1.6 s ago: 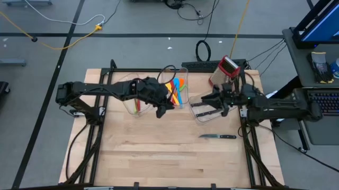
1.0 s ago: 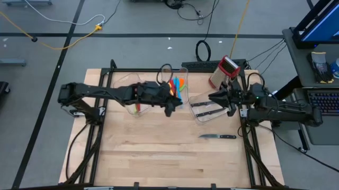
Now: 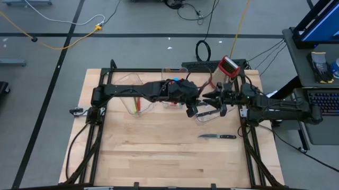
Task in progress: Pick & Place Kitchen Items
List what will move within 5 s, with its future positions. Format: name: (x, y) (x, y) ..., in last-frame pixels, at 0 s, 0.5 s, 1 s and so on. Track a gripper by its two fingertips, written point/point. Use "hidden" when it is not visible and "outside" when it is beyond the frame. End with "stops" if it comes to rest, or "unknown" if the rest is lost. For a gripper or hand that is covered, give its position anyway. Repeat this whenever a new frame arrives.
black-handled knife: (204, 86) (205, 80) (206, 77) (206, 76) (207, 76) (209, 77) (209, 78) (210, 79) (209, 82) (210, 86) (210, 90)
robot's left gripper: (199, 98)/(200, 101) (198, 90)/(199, 93) (198, 87)/(199, 90) (199, 88)/(201, 91) (201, 88)/(202, 91) (201, 90)/(202, 93) (200, 88)/(201, 91) (199, 87)/(201, 90) (198, 86)/(201, 92) (193, 86)/(198, 98) (183, 81)/(189, 92)
robot's right gripper: (203, 99)/(203, 96) (199, 90)/(200, 84) (197, 89)/(198, 83) (197, 88)/(198, 83) (198, 87)/(199, 82) (195, 83)/(197, 79) (196, 82)/(198, 79) (197, 80)/(197, 79) (199, 80)/(199, 79) (205, 79)/(206, 79) (206, 88)/(206, 88)

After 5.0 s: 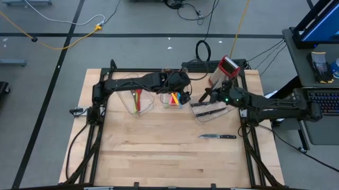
black-handled knife: (210, 90) (210, 95) (211, 99) (211, 104) (209, 103) (212, 105) (212, 108) (212, 110) stops
robot's left gripper: (183, 81)/(189, 92) (189, 83)/(194, 95) (189, 83)/(194, 95) (175, 83)/(180, 93) (170, 84)/(176, 94) (169, 85)/(174, 96) stops
robot's right gripper: (206, 88)/(206, 88) (206, 97)/(206, 97) (210, 101)/(211, 101) (209, 102)/(209, 102) (207, 101)/(207, 101) (210, 103)/(211, 103) (211, 102)/(211, 103) (211, 108)/(211, 109) stops

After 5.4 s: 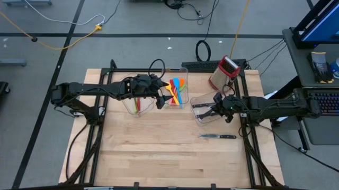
black-handled knife: (212, 111) (209, 105) stops
robot's left gripper: (169, 85)/(173, 96) (170, 86)/(174, 98) (169, 88)/(173, 100) (170, 87)/(174, 98) (170, 88)/(175, 99) (171, 88)/(176, 96) (173, 86)/(177, 94) (174, 93)/(176, 104) (166, 95)/(167, 107) (149, 100)/(150, 112) (145, 100)/(146, 112)
robot's right gripper: (211, 108)/(212, 109) (210, 107)/(213, 111) (211, 105)/(213, 109) (211, 107)/(212, 108) (214, 116)/(214, 115) (213, 112)/(213, 112) (211, 110)/(210, 107) (208, 121)/(207, 117) (208, 127)/(208, 122) (216, 138)/(216, 134) (226, 140)/(227, 135)

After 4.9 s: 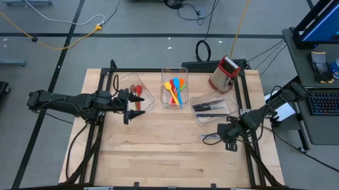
black-handled knife: (218, 137) (218, 137) (218, 137) (218, 137) (218, 136) (218, 135) (218, 134) (217, 136) (212, 148) (202, 152) (193, 136)
robot's right gripper: (225, 140)/(226, 135) (227, 140)/(228, 134) (227, 142)/(228, 132) (228, 140)/(230, 131) (229, 141)/(231, 133) (229, 141)/(232, 133) (230, 138)/(231, 135) (231, 139)/(231, 137) (226, 151)/(226, 148) (214, 161)/(214, 159) (198, 149)/(198, 148)

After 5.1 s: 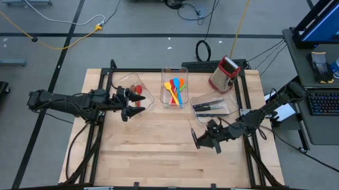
black-handled knife: (193, 134) (190, 115) (189, 104) (189, 98) (190, 96) (190, 96) (191, 94) (191, 92) (191, 92) (193, 93) (195, 94)
robot's left gripper: (146, 98)/(145, 108) (155, 104)/(154, 113) (170, 103)/(170, 112) (184, 102)/(189, 111) (183, 100)/(191, 107) (183, 97)/(190, 104) (182, 94)/(190, 99) (184, 94)/(191, 99) (186, 95)/(192, 99) (194, 99)/(202, 106) (188, 97)/(198, 104)
robot's right gripper: (196, 145)/(196, 143) (190, 126)/(190, 124) (188, 114)/(188, 112) (188, 110)/(188, 109) (188, 110)/(188, 108) (188, 110)/(188, 109) (188, 108)/(189, 107) stops

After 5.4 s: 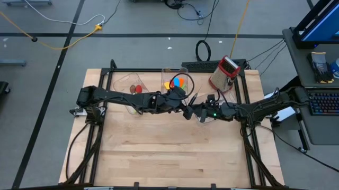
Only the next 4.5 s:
black-handled knife: (197, 94) (197, 94) (196, 93) (195, 94) (194, 94) (191, 92) (184, 90) (176, 90) (183, 97) (199, 97)
robot's left gripper: (188, 96)/(197, 104) (189, 95)/(197, 102) (194, 98)/(195, 99) (195, 98)/(201, 102) (196, 99)/(198, 101) (195, 101)/(196, 102) (187, 97)/(188, 98) (176, 97)/(178, 99) (178, 109)/(179, 111) (199, 107)/(200, 109)
robot's right gripper: (188, 107)/(188, 106) (188, 107)/(188, 106) (188, 106)/(188, 105) (187, 108)/(188, 107) (187, 109)/(188, 108) (187, 110)/(188, 108) (187, 122)/(187, 118) (192, 125)/(190, 120) (207, 119)/(206, 115) (221, 114)/(219, 111)

